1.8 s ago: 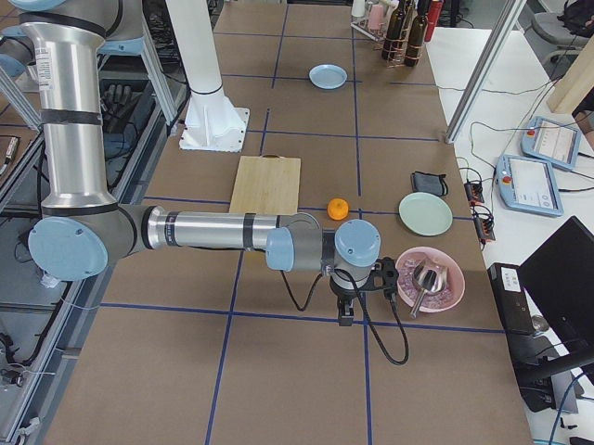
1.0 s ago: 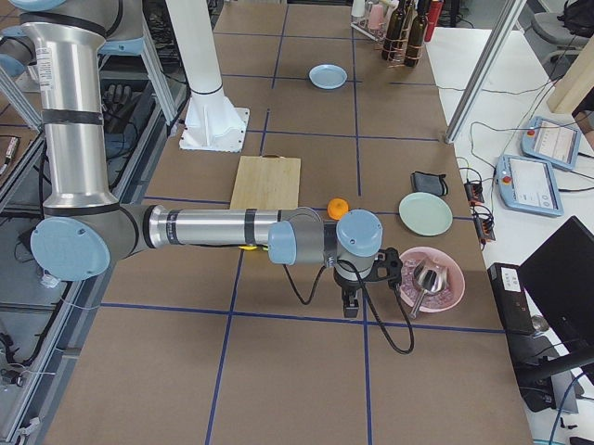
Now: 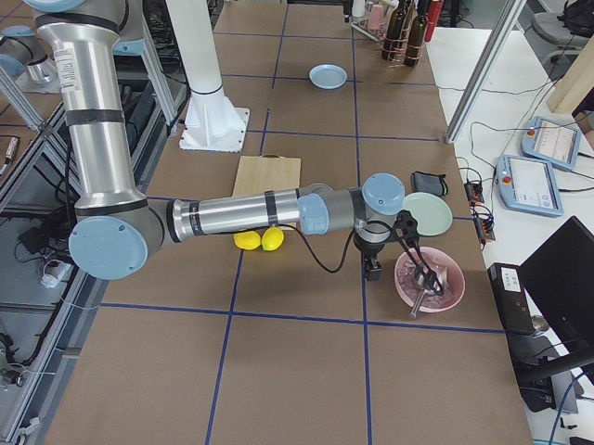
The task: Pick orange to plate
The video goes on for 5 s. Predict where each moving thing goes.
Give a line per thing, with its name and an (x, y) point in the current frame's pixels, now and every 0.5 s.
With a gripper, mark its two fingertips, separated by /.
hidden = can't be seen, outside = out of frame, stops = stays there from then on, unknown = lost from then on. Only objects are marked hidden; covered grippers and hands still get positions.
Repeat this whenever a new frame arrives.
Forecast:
light blue plate: (328, 77) (328, 77) (328, 77) (328, 77) (328, 77) (327, 77) (327, 76) (339, 73) (354, 69) (347, 91) (335, 122)
robot's left gripper: (349, 18)/(346, 24) (339, 44)/(339, 52) (332, 56)/(332, 65) (328, 61)/(328, 70) (328, 63)/(327, 71) (328, 66)/(327, 71) (328, 67)/(328, 68) (335, 50)/(335, 50) (355, 50)/(355, 50) (344, 87)/(344, 87) (329, 115)/(329, 115)
robot's right gripper: (359, 245)/(367, 275) (363, 242)/(369, 272) (365, 239)/(370, 269) (366, 238)/(371, 268) (366, 238)/(372, 267) (366, 238)/(372, 268) (366, 238)/(372, 267) (367, 235)/(372, 264) (369, 228)/(375, 257) (368, 214)/(374, 243) (368, 206)/(373, 233)

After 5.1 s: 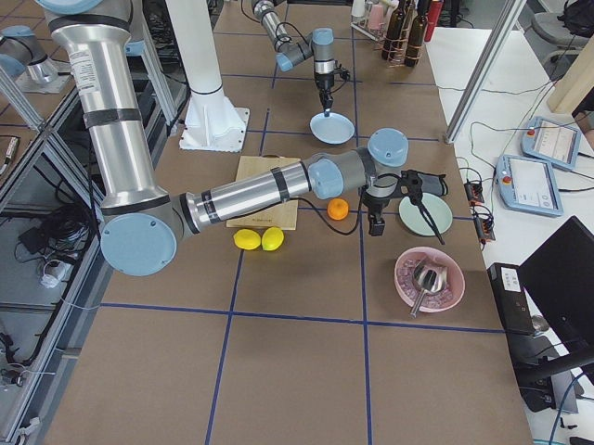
orange fruit: (338, 209) (338, 209) (338, 209) (338, 209) (338, 209) (338, 207) (341, 198) (344, 188) (346, 179) (339, 163) (333, 147)
robot's left gripper: (327, 117)/(327, 117) (323, 117)/(325, 119) (332, 100)/(336, 106) (339, 75)/(341, 84) (347, 58)/(346, 68) (348, 56)/(348, 66) (348, 56)/(348, 66) (347, 56)/(347, 66) (352, 49)/(351, 59) (356, 34)/(351, 45) (358, 22)/(352, 34)
robot's right gripper: (368, 205)/(372, 232) (366, 202)/(371, 229) (363, 191)/(366, 215) (351, 186)/(353, 207) (341, 191)/(344, 211) (337, 196)/(340, 215) (338, 198)/(341, 216) (339, 198)/(342, 213) (347, 171)/(351, 185) (345, 143)/(348, 156) (333, 129)/(334, 140)

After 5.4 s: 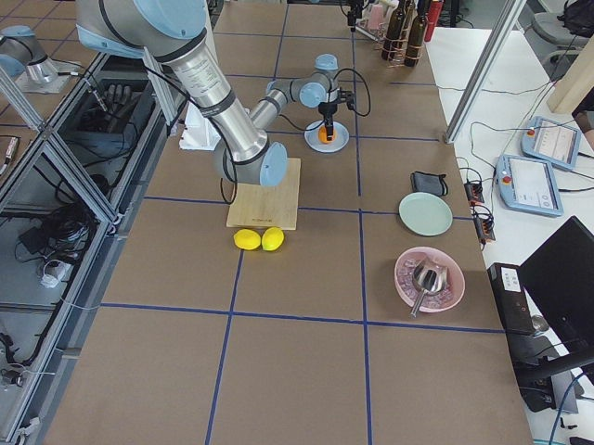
robot's left gripper: (359, 20)/(352, 32) (359, 19)/(353, 31) (363, 6)/(356, 18) outside/(345, 4) outside outside outside outside outside stops
robot's right gripper: (327, 129)/(329, 140) (331, 121)/(333, 135) (342, 117)/(344, 132) (358, 147)/(364, 165) (367, 196)/(377, 219) (357, 249)/(367, 278) (347, 270)/(352, 302) (344, 272)/(347, 306) stops

